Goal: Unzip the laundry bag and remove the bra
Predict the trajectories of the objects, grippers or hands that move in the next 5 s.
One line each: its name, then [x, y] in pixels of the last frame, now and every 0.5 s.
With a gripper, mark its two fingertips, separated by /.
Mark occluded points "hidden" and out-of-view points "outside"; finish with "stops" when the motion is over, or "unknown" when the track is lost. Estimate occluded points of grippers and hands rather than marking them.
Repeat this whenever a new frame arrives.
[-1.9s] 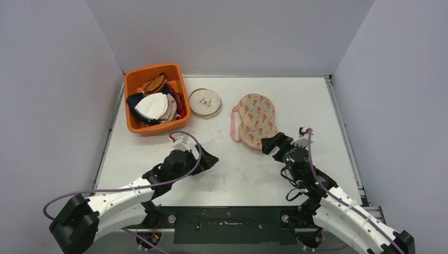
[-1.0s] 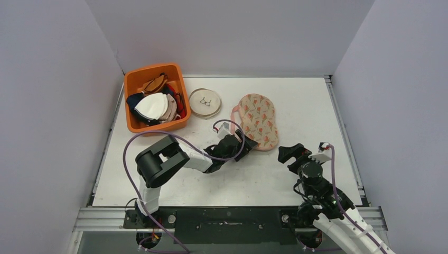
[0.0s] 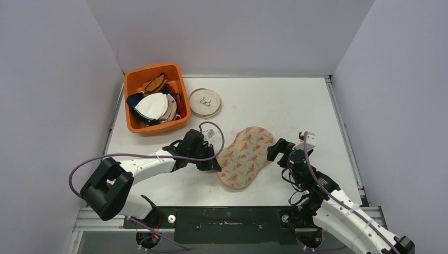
patterned beige laundry bag with pink trim: [245, 157] [237, 152] [238, 144] [239, 136] [239, 134] [238, 132] [245, 150] [242, 158] [241, 155] [242, 150] [238, 151]
robot's left gripper: [220, 169]/[221, 169] [206, 161]/[207, 161] [207, 142]/[214, 144] [204, 155]/[222, 150] [219, 163]/[229, 152] [219, 153]/[219, 153] [217, 162]/[217, 162] [205, 168]/[206, 168] [206, 151]/[207, 151] [198, 153]/[215, 150] [215, 173]/[228, 165]
robot's right gripper: [269, 148]/[288, 154] [271, 146]/[285, 154] [271, 140]/[284, 149] [278, 136]/[291, 144] [276, 140]/[290, 149] [277, 140]/[291, 149] [268, 142]/[283, 149] [269, 142]/[282, 149] [264, 156]/[275, 162] [266, 159]/[268, 160] [263, 162]/[264, 163]

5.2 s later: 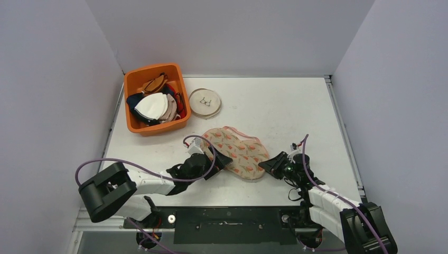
patterned beige laundry bag with pink trim: [237, 152] [235, 151] [233, 150] [232, 150] [229, 151] [218, 152] [206, 153] [209, 154] [212, 155] [214, 154] [216, 154]
robot's left gripper: [219, 168]/[232, 159] [226, 166]/[236, 156] [229, 164]/[237, 154] [231, 161]/[232, 158] [227, 159]/[228, 158] [219, 156]/[220, 154] [207, 158]/[208, 157] [210, 163]/[211, 161] stops
robot's right gripper: [259, 164]/[261, 165] [257, 161]/[258, 163] [255, 160]/[256, 162] [255, 159]/[255, 161] [255, 147]/[264, 153] [259, 154]/[274, 153] [237, 175]/[249, 167] [228, 176]/[236, 171] [225, 177]/[234, 172] [227, 181]/[234, 175] [228, 175]/[234, 171]

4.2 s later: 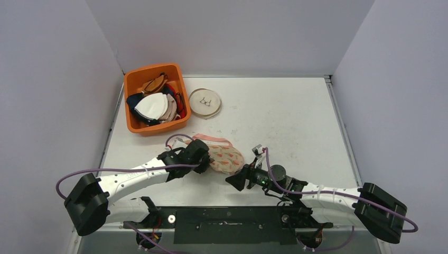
patterned beige laundry bag with pink trim: [214, 154] [215, 154] [216, 154] [218, 154] [219, 153] [220, 153] [220, 153] [221, 153] [221, 152] [231, 149] [242, 146]
robot's left gripper: [211, 162]/[212, 160] [213, 163]/[214, 161] [213, 163]/[214, 161] [214, 163]/[215, 161] [215, 163]/[216, 161] [216, 162]/[217, 161] [217, 162]/[218, 160] [218, 162]/[218, 161] [218, 162]/[219, 161] [221, 163]/[222, 162] [231, 150]/[242, 144]
robot's right gripper: [226, 179]/[235, 172] [227, 179]/[234, 174] [228, 175]/[234, 171] [228, 175]/[233, 172] [230, 173]/[232, 171] [231, 172]/[232, 171] [234, 172]/[235, 171] [237, 172]/[238, 172] [242, 170]/[243, 170] [247, 173]/[248, 172] [246, 176]/[248, 176]

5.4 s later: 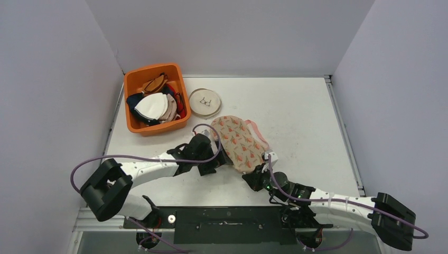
patterned beige laundry bag with pink trim: [239, 144] [235, 144] [234, 143] [236, 144] [235, 144] [237, 143] [235, 143] [232, 144] [230, 145] [229, 145] [233, 143]
robot's left gripper: [216, 171]/[232, 163] [225, 170]/[235, 160] [233, 164]/[234, 162] [233, 163]/[233, 162] [231, 163]/[231, 162] [228, 159]/[231, 157] [214, 169]/[227, 159] [214, 177]/[226, 166] [216, 175]/[224, 165] [219, 168]/[220, 167] [220, 165]/[221, 164]
robot's right gripper: [243, 176]/[244, 175] [236, 177]/[237, 176] [235, 175]/[236, 175] [240, 174]/[241, 174] [244, 173]/[245, 173] [246, 173]/[247, 173] [244, 175]/[245, 175] [230, 179]/[231, 178] [223, 178]/[224, 178] [226, 177]/[227, 176] [236, 173]/[238, 173]

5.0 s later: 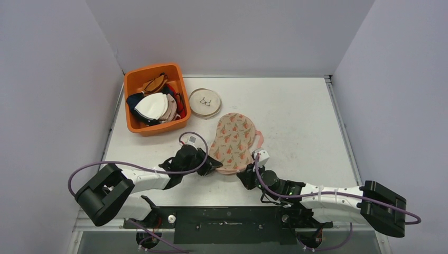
patterned beige laundry bag with pink trim: [233, 143] [248, 142] [251, 147] [249, 148] [251, 150] [251, 152] [251, 152] [250, 152] [246, 154] [242, 159] [242, 160]
robot's left gripper: [221, 165]/[221, 164] [229, 159]/[231, 158] [218, 166]/[230, 158] [220, 168]/[225, 164] [222, 165]/[223, 165] [221, 164]/[221, 164] [218, 163]/[219, 163] [214, 161]/[222, 154] [207, 175]/[218, 164] [211, 171]/[221, 162] [218, 164]/[218, 164]
robot's right gripper: [238, 173]/[239, 172] [244, 174]/[246, 173] [232, 173]/[234, 173] [227, 175]/[228, 174] [228, 174]/[230, 173] [237, 174]/[238, 174] [244, 174]/[245, 174] [243, 174]/[245, 174] [230, 176]/[231, 175] [222, 176]/[223, 175] [225, 175]/[226, 174]

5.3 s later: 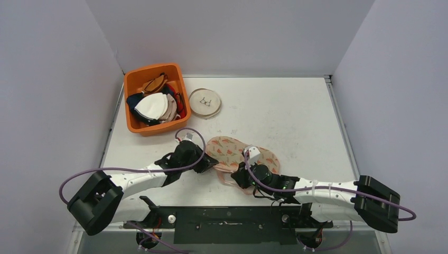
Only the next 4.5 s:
patterned beige laundry bag with pink trim: [242, 161] [239, 160] [235, 158] [231, 157] [227, 157] [226, 158] [224, 155] [226, 150] [229, 147] [227, 146]
robot's left gripper: [216, 162]/[217, 161] [213, 160]/[214, 159] [209, 156]/[212, 153] [199, 170]/[211, 158] [210, 175]/[222, 164] [217, 167]/[224, 161] [217, 161]/[218, 161] [214, 158]/[215, 157] [215, 154]/[227, 146] [208, 172]/[220, 164]
robot's right gripper: [232, 175]/[233, 174] [239, 174]/[240, 173] [243, 175]/[245, 174] [237, 177]/[239, 177] [225, 178]/[226, 177] [225, 177]/[226, 176] [232, 176]/[233, 175] [241, 175]/[243, 175] [243, 176]/[244, 176] [227, 177]/[228, 176]

